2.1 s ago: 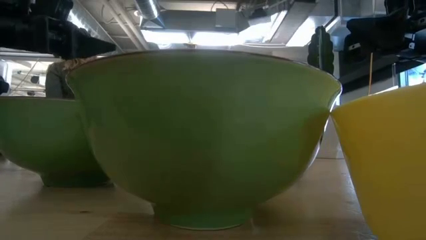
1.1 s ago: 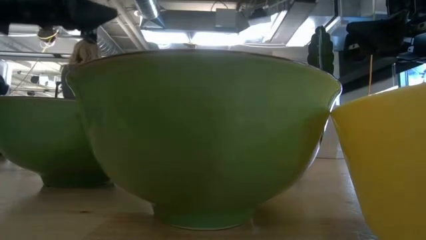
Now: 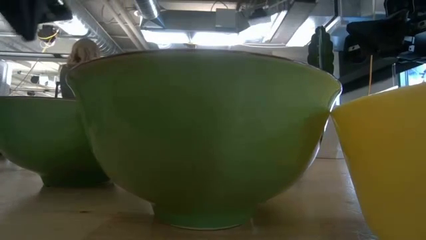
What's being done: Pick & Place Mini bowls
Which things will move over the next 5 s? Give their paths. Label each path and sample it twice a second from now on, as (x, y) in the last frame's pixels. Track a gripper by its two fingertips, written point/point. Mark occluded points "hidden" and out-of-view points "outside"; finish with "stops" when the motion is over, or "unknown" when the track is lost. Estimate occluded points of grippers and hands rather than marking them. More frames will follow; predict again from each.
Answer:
teal patterned mini bowl: hidden hidden hidden hidden hidden hidden (0, 1) (5, 35) (3, 47) (80, 25) (158, 4)
robot's left gripper: (24, 40)/(19, 36) outside outside outside outside outside (18, 10)/(16, 9) (21, 61)/(20, 60) (20, 74)/(18, 73) (114, 10)/(114, 9) outside

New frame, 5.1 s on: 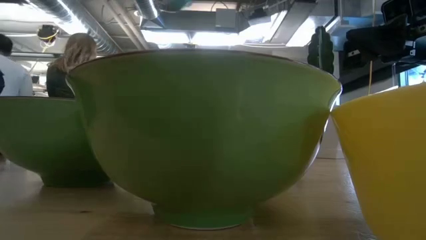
teal patterned mini bowl: (173, 0) (188, 36) hidden hidden hidden hidden hidden hidden hidden hidden hidden
robot's left gripper: outside (185, 34)/(185, 34) (177, 85)/(177, 84) (176, 102)/(176, 102) (177, 104)/(177, 104) (177, 106)/(178, 106) (176, 106)/(177, 106) (178, 105)/(178, 106) (187, 36)/(187, 36) outside (136, 12)/(136, 12)

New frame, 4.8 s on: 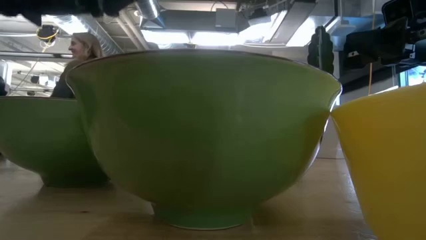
robot's left gripper: outside (124, 16)/(124, 16) (117, 21)/(117, 21) (109, 27)/(109, 27) (111, 30)/(111, 30) (114, 32)/(114, 32) stops
robot's right gripper: (347, 31)/(346, 32) (347, 31)/(346, 32) (347, 33)/(346, 34) (347, 33)/(346, 34) (347, 33)/(346, 34) (335, 12)/(335, 12) (253, 32)/(252, 33) (227, 76)/(219, 80) (241, 106)/(226, 110) (246, 135)/(233, 135) (242, 140)/(238, 140)

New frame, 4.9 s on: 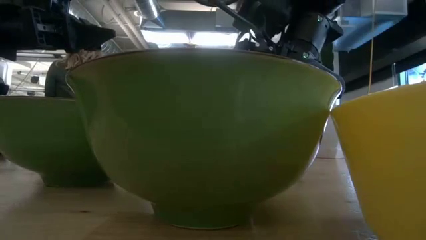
green mini bowl: hidden hidden hidden (361, 0) (360, 14) (362, 20) (317, 17) (260, 26) (225, 42) hidden hidden
robot's right gripper: (244, 140)/(237, 140) (232, 123)/(231, 124) outside outside (335, 14)/(334, 15) (336, 19)/(334, 20) (318, 7)/(317, 8) (242, 14)/(242, 14) (221, 64)/(222, 64) (224, 92)/(224, 93) (224, 103)/(224, 104)

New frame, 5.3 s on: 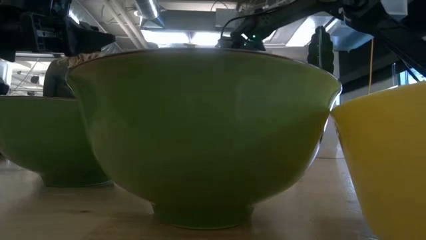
robot's left gripper: (114, 39)/(114, 38) (114, 39)/(114, 39) (114, 39)/(114, 39) (114, 39)/(114, 39) (113, 42)/(113, 42) (113, 41)/(113, 41) (114, 36)/(114, 36) (116, 38)/(116, 38) (118, 40)/(118, 40) (111, 36)/(111, 36) (104, 29)/(104, 29)
robot's right gripper: (223, 107)/(224, 107) (222, 114)/(223, 114) (222, 114)/(225, 115) (213, 88)/(216, 90) outside outside outside outside outside outside outside

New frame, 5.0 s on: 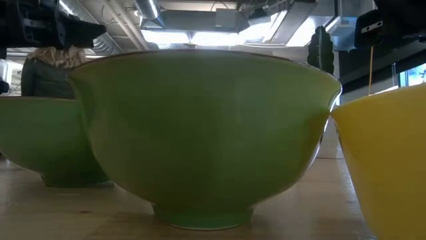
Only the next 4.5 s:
yellow mini bowl: hidden hidden hidden hidden hidden hidden hidden hidden (374, 0) (391, 1)
robot's right gripper: outside outside outside (393, 28)/(383, 34) outside/(402, 112) outside/(424, 163) outside (369, 92)/(368, 92) outside (359, 7)/(358, 7)

